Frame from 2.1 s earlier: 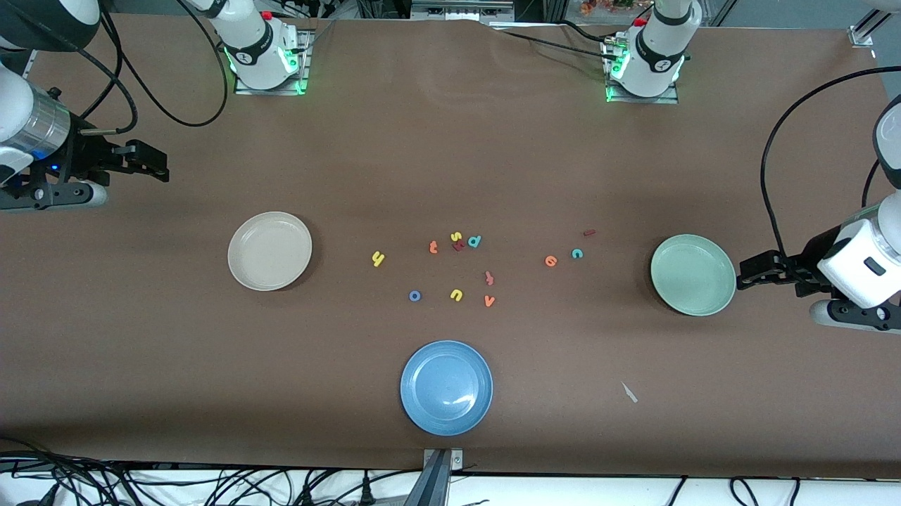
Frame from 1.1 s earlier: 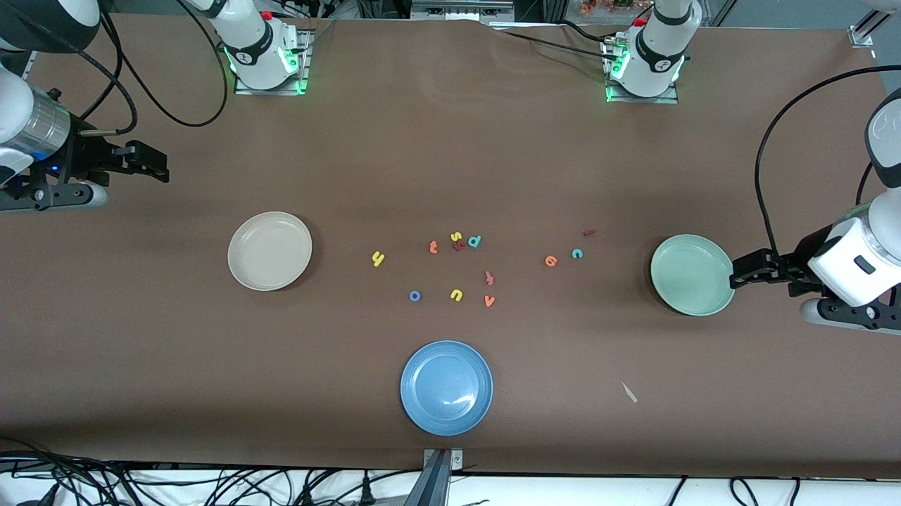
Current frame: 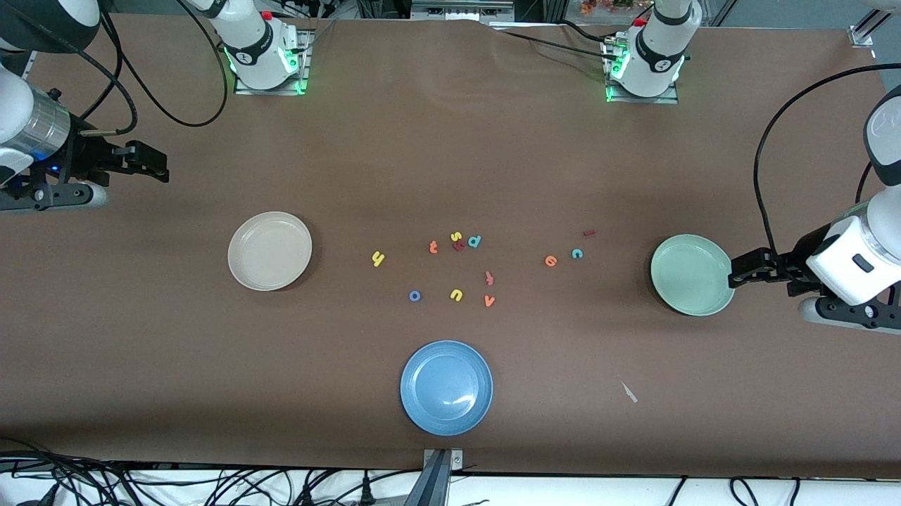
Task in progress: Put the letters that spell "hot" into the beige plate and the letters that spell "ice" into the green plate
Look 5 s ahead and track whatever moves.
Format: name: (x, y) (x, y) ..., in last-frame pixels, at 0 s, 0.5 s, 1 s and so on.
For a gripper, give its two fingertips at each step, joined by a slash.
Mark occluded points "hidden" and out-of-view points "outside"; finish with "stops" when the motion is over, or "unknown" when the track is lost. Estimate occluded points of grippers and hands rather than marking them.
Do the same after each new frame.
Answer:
robot's left gripper: (732, 282)/(787, 290) (732, 282)/(787, 290) (733, 282)/(787, 290) (732, 282)/(787, 290) (733, 282)/(787, 290) (735, 282)/(790, 290) (737, 273)/(790, 279) (723, 263)/(774, 268) (657, 267)/(702, 269) (612, 266)/(652, 263) (594, 261)/(630, 258)
robot's right gripper: (111, 181)/(165, 177) (111, 181)/(165, 177) (115, 183)/(169, 179) (160, 203)/(212, 196) (251, 260)/(298, 254) (314, 269)/(356, 275) (344, 268)/(379, 284) (366, 270)/(399, 287) (360, 261)/(390, 276) (366, 254)/(396, 268) (369, 254)/(396, 267)

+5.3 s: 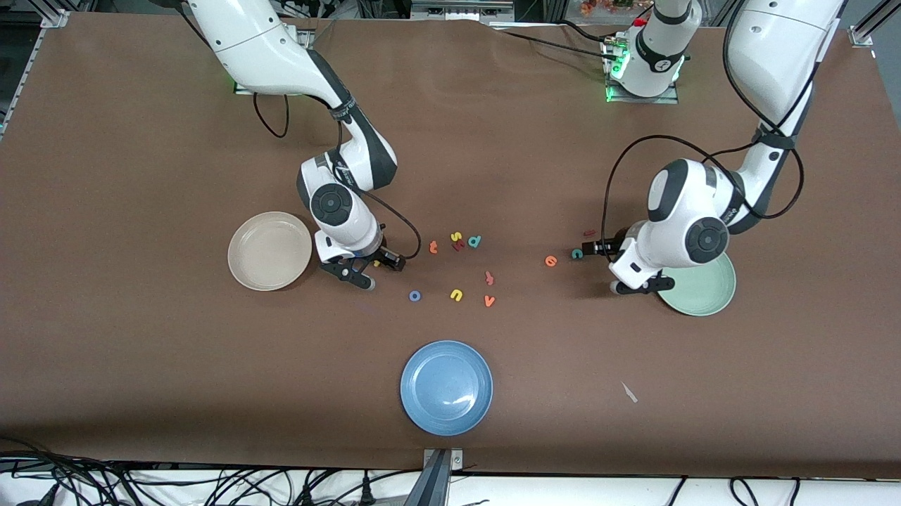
yellow letter h: (377, 259) (377, 259) (379, 261) (341, 266) (264, 256) (255, 258) stops
robot's left gripper: (586, 248)/(619, 246) (576, 240)/(603, 238) (577, 235)/(600, 233) (572, 233)/(593, 230) (578, 233)/(599, 231) (579, 232)/(598, 230) (583, 232)/(595, 231) (585, 234)/(595, 233) (635, 241)/(647, 241) (698, 242)/(710, 242) (692, 255)/(715, 257)
robot's right gripper: (370, 255)/(394, 267) (370, 256)/(392, 267) (377, 260)/(385, 264) (334, 262)/(344, 265) (260, 254)/(270, 255) (239, 254)/(255, 254) (243, 253)/(267, 253) (326, 250)/(352, 254) (389, 261)/(414, 266) (399, 276)/(423, 281) (401, 285)/(426, 289)

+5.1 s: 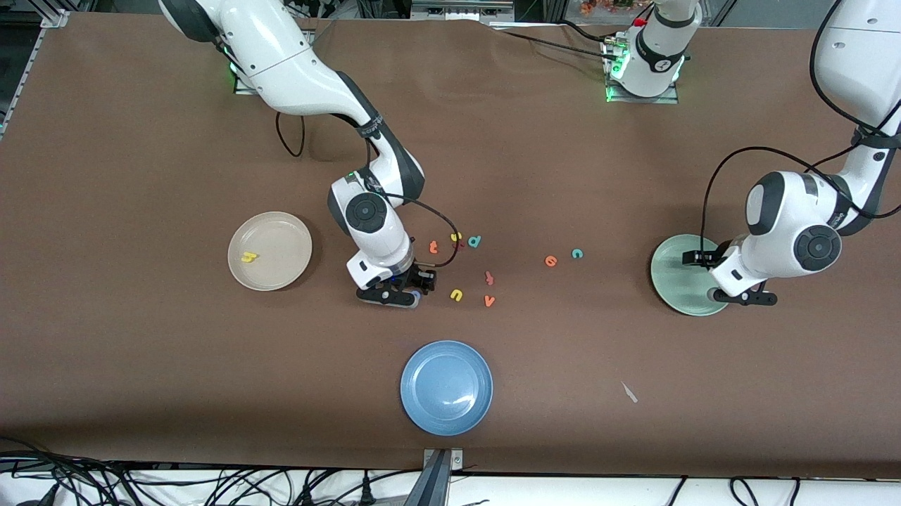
robot's left gripper: (688, 260)/(718, 262) (623, 274)/(661, 270) (585, 271)/(617, 255) (563, 265)/(592, 252) (561, 255)/(587, 249) (562, 249)/(580, 246) (567, 251)/(580, 249) (579, 253)/(588, 252) (653, 262)/(663, 261) (684, 253)/(695, 253) (650, 265)/(686, 263)
robot's right gripper: (400, 288)/(425, 291) (399, 293)/(423, 296) (403, 295)/(423, 297) (405, 296)/(421, 298) (400, 298)/(413, 299) (373, 288)/(386, 289) (387, 283)/(410, 283) (387, 295)/(409, 295) stops

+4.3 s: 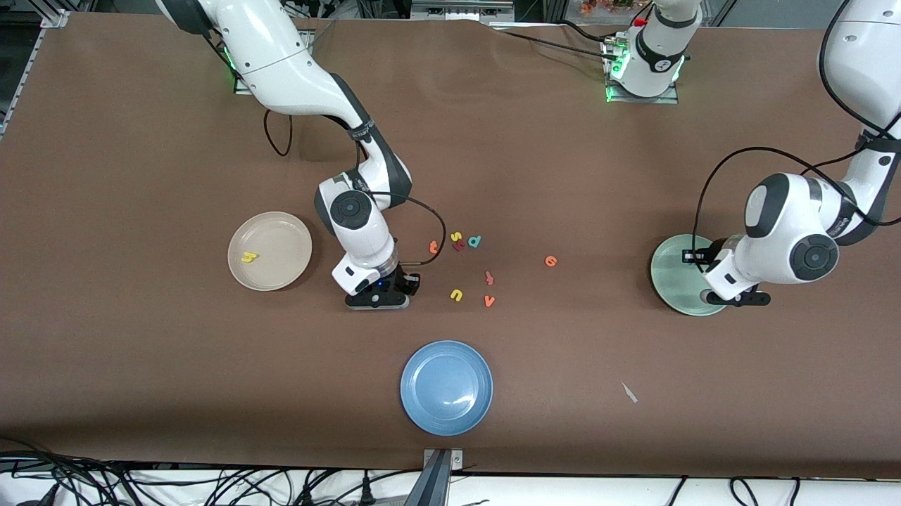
robot's left gripper: (687, 256)/(697, 257) (672, 257)/(698, 257) (608, 267)/(647, 260) (558, 278)/(593, 265) (539, 281)/(571, 267) (538, 272)/(565, 260) (541, 269)/(558, 261) (543, 265)/(557, 259) (545, 263)/(556, 258) (546, 263)/(556, 258) (561, 267)/(570, 263)
robot's right gripper: (390, 300)/(405, 299) (395, 298)/(406, 298) (377, 293)/(388, 292) (291, 273)/(302, 271) (267, 233)/(278, 230) (265, 227)/(282, 223) (273, 232)/(302, 228) (352, 236)/(384, 235) (395, 244)/(426, 246) (415, 239)/(444, 242) (414, 244)/(438, 246)

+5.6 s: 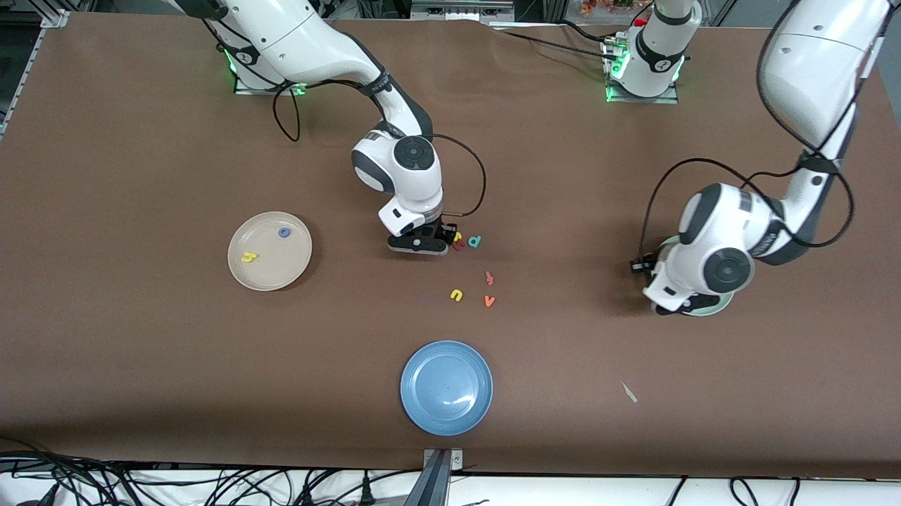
robot's left gripper: (642, 260)/(653, 257) (692, 252)/(705, 251) (705, 258)/(745, 254) (727, 270)/(776, 268) (722, 268)/(776, 268) (720, 252)/(779, 254) (695, 233)/(757, 238) (698, 221)/(762, 226) (715, 221)/(776, 228) stops
robot's right gripper: (417, 246)/(439, 248) (423, 248)/(435, 249) (415, 256)/(422, 257) (333, 263)/(341, 263) (259, 245)/(268, 243) (251, 239)/(277, 234) (234, 235)/(275, 230) (211, 212)/(259, 210) (120, 194)/(172, 192) (111, 190)/(164, 188) (103, 187)/(158, 185)

